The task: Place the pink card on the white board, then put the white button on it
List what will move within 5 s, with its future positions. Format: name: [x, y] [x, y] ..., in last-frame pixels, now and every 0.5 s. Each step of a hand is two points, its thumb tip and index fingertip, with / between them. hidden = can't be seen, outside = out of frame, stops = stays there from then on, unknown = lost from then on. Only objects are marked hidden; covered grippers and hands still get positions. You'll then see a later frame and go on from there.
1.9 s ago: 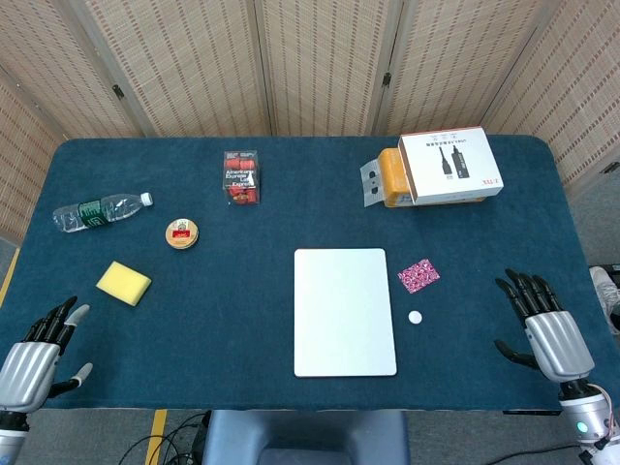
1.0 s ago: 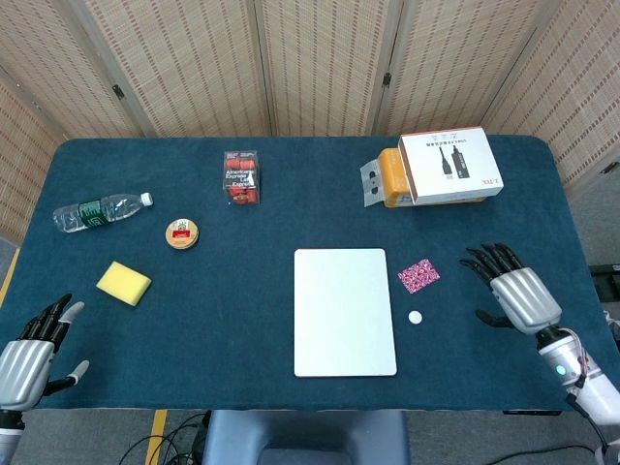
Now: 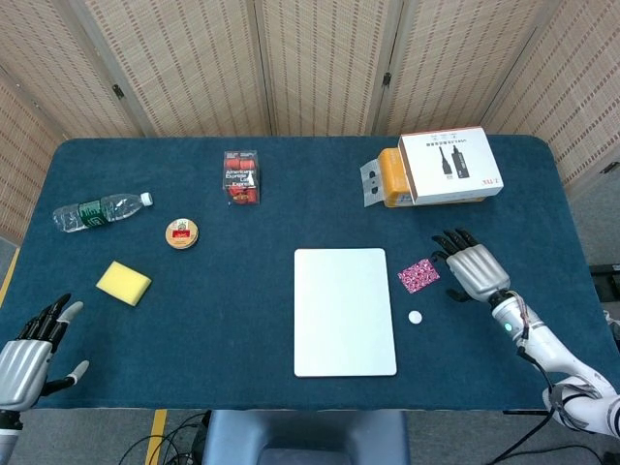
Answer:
pink patterned card: [418, 276] [418, 276] [418, 276] [418, 276] [417, 276] [416, 276] [413, 273] [389, 276] [356, 287] stops
left robot hand: [87, 362]/[81, 303] [87, 362]/[82, 303] [85, 361]/[79, 302] [84, 361]/[77, 301] [83, 360]/[76, 300] [82, 360]/[76, 301] [84, 360]/[78, 301] [82, 362]/[74, 302] [77, 365]/[69, 305] [75, 365]/[66, 304] [83, 365]/[77, 305]
right robot hand: [448, 291]/[432, 259] [435, 289]/[419, 259] [425, 289]/[409, 259] [424, 290]/[410, 262] [422, 289]/[407, 263] [420, 289]/[405, 263] [418, 286]/[402, 260] [396, 290]/[380, 264] [365, 298]/[348, 274] [368, 301]/[336, 258] [417, 320]/[397, 291]

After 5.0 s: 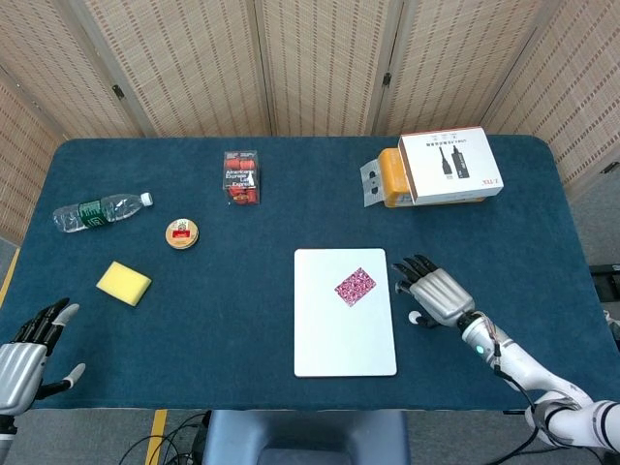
white round button: [415, 317] [415, 317] [415, 317] [415, 317] [415, 317] [411, 315] [390, 303] [371, 292] [359, 285] stops
right robot hand: [417, 320]/[397, 291] [421, 326]/[404, 300] [423, 329]/[407, 305] [420, 327]/[407, 305] [419, 326]/[406, 307] [415, 324]/[404, 306] [394, 312]/[384, 294] [374, 301]/[365, 284] [362, 293]/[354, 278] [365, 291]/[343, 257] [398, 291]/[374, 239]

